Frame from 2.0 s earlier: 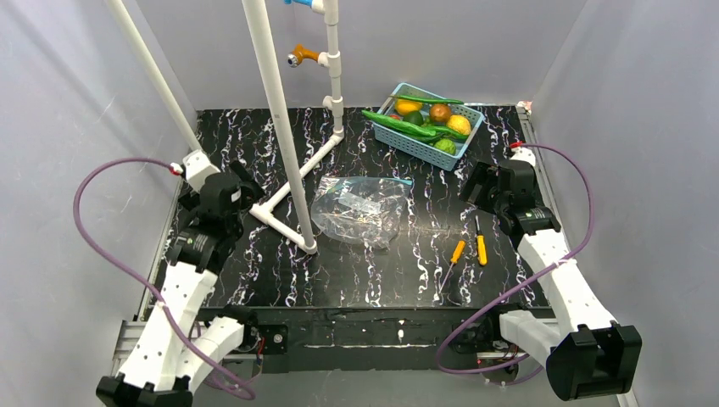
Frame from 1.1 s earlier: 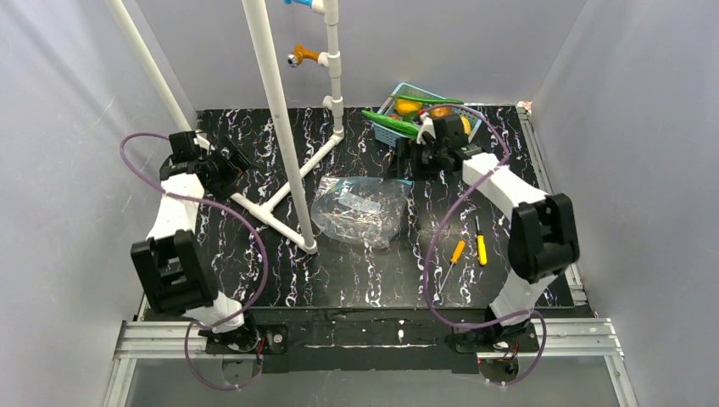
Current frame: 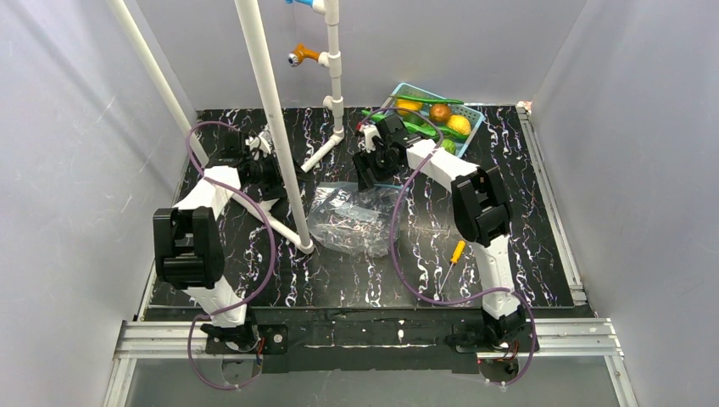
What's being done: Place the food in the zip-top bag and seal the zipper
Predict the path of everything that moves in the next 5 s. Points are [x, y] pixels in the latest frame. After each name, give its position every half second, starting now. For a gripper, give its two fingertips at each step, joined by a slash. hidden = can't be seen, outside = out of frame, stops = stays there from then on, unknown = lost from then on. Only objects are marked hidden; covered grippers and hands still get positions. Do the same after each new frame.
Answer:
clear zip-top bag with blue zipper: [355, 217] [354, 220] [357, 219] [360, 217] [362, 215] [365, 217] [367, 223] [370, 230] [374, 238] [379, 235] [377, 231]
robot's left gripper: [289, 192]/[308, 181] [309, 204]/[325, 195] [326, 197]/[326, 197] [337, 184]/[337, 184] [339, 184]/[339, 184] [339, 188]/[339, 188] [341, 190]/[341, 190] [337, 193]/[344, 186] [337, 204]/[347, 190] [332, 204]/[345, 190] [349, 201]/[351, 193]
robot's right gripper: [358, 190]/[375, 181] [358, 202]/[372, 194] [360, 196]/[383, 196] [396, 187]/[417, 194] [385, 184]/[407, 196] [353, 217]/[377, 209] [341, 235]/[350, 221] [343, 243]/[343, 243] [348, 255]/[348, 255] [355, 238]/[355, 238] [341, 240]/[341, 240]

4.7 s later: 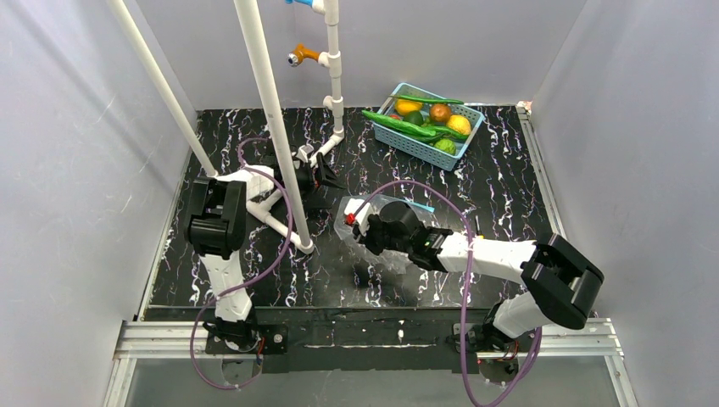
clear zip-top bag with blue zipper: [382, 232] [374, 231] [366, 231] [358, 231] [358, 234] [359, 233] [372, 197] [373, 174] [354, 172] [352, 180] [353, 189]
robot's left gripper: [333, 205]/[345, 189] [350, 200]/[351, 194] [345, 185]/[345, 185] [348, 201]/[348, 201] [349, 200]/[349, 200] [352, 203]/[352, 203] [338, 188]/[348, 198] [288, 167]/[307, 166] [312, 166]/[321, 161] [318, 164]/[320, 162] [322, 173]/[331, 171]
robot's right gripper: [354, 237]/[354, 237] [340, 241]/[340, 241] [365, 228]/[382, 206] [379, 177]/[387, 162] [369, 188]/[368, 178] [362, 198]/[360, 190] [374, 194]/[374, 194] [385, 146]/[385, 146] [325, 164]/[325, 164] [322, 182]/[323, 181] [327, 189]/[327, 189]

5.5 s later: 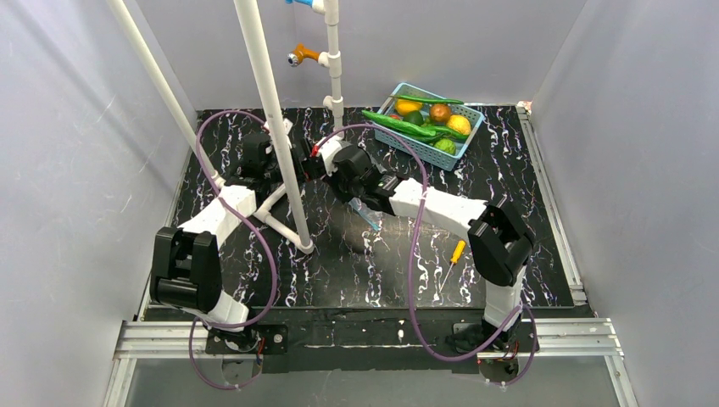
robot's left gripper: [316, 172]/[333, 169] [331, 173]/[331, 173] [332, 176]/[332, 176] stops
robot's right gripper: [333, 188]/[333, 188] [333, 207]/[347, 195] [337, 203]/[346, 199] [330, 211]/[337, 208] [335, 214]/[339, 212] [335, 218]/[339, 216] [335, 217]/[339, 215] [334, 217]/[338, 215] [330, 213]/[335, 211] [326, 210]/[334, 206] [323, 200]/[326, 199]

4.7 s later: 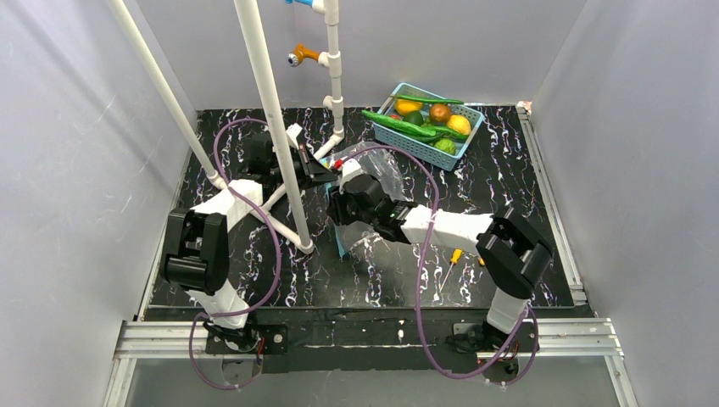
clear zip-top bag with blue zipper: [365, 196] [365, 194] [364, 193] [366, 196] [364, 201] [362, 201] [360, 203] [358, 207] [357, 208] [354, 197] [353, 194]
robot's left gripper: [335, 177]/[335, 177] [337, 177]/[338, 176] [321, 175]/[335, 174] [327, 188]/[338, 192] [318, 175]/[334, 184] [323, 178]/[334, 184] [323, 178]/[334, 184] [323, 179]/[331, 183] [321, 180]/[330, 186] [326, 186]/[326, 186] [321, 178]/[321, 178]
robot's right gripper: [326, 211]/[335, 207] [323, 198]/[324, 197] [339, 183]/[339, 183] [339, 162]/[339, 162] [340, 176]/[340, 176] [339, 175]/[339, 175] [337, 174]/[337, 174] [337, 174]/[337, 174] [336, 174]/[336, 174] [334, 177]/[339, 178] [332, 175]/[350, 177]

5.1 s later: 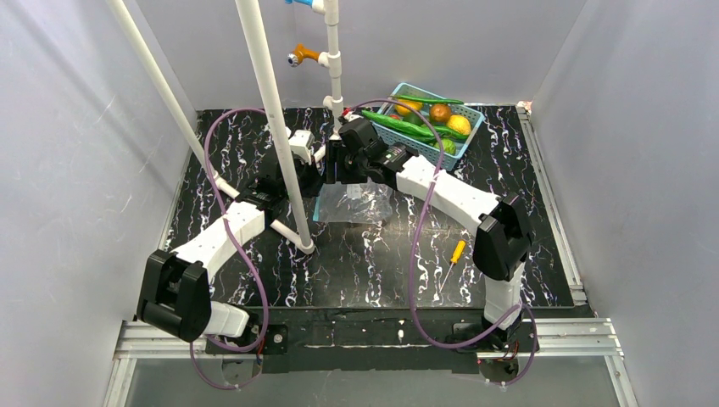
clear zip-top bag with blue zipper: [353, 193] [354, 192] [351, 191] [348, 189] [345, 188] [334, 180] [338, 184] [345, 190] [347, 193] stops
robot's left gripper: [323, 179]/[323, 179] [323, 179]/[323, 179] [322, 178]/[322, 178] [309, 178]/[309, 178] [315, 181]/[319, 182] [312, 181]/[321, 182] [304, 175]/[304, 175] [314, 181]/[314, 181] [321, 188]/[321, 188] stops
robot's right gripper: [322, 178]/[342, 178] [327, 177]/[340, 176] [324, 174]/[333, 173] [353, 181]/[353, 181] [344, 173]/[344, 173] [334, 179]/[334, 179] [343, 170]/[343, 170] [353, 179]/[357, 177] [334, 186]/[353, 178] [381, 138]/[406, 133] [427, 117]/[452, 121]

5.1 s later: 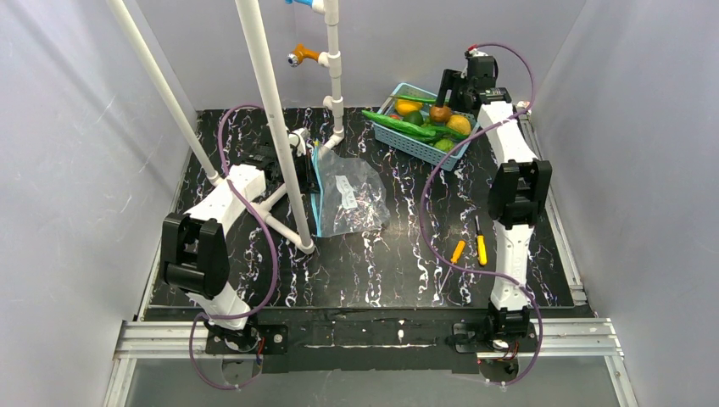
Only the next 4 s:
clear zip-top bag with blue zipper: [349, 195] [349, 195] [350, 196] [351, 196] [352, 197] [354, 197] [353, 198] [348, 196] [315, 196]
round orange-brown fruit: [440, 114] [440, 114] [438, 115] [439, 109] [439, 101] [398, 143] [437, 111] [443, 116] [444, 121]
robot's left gripper: [322, 189]/[322, 189] [323, 190]/[323, 190] [323, 190]/[323, 190] [323, 191]/[323, 191] [326, 192]/[326, 192] [329, 192]/[329, 192] [329, 192]/[329, 192] [312, 177]/[312, 177] [298, 180]/[298, 180]
robot's right gripper: [436, 100]/[461, 106] [430, 105]/[456, 111] [430, 108]/[452, 112] [432, 110]/[452, 114] [428, 93]/[450, 97] [392, 137]/[410, 140] [433, 110]/[454, 113] [434, 132]/[463, 138] [426, 134]/[451, 142]

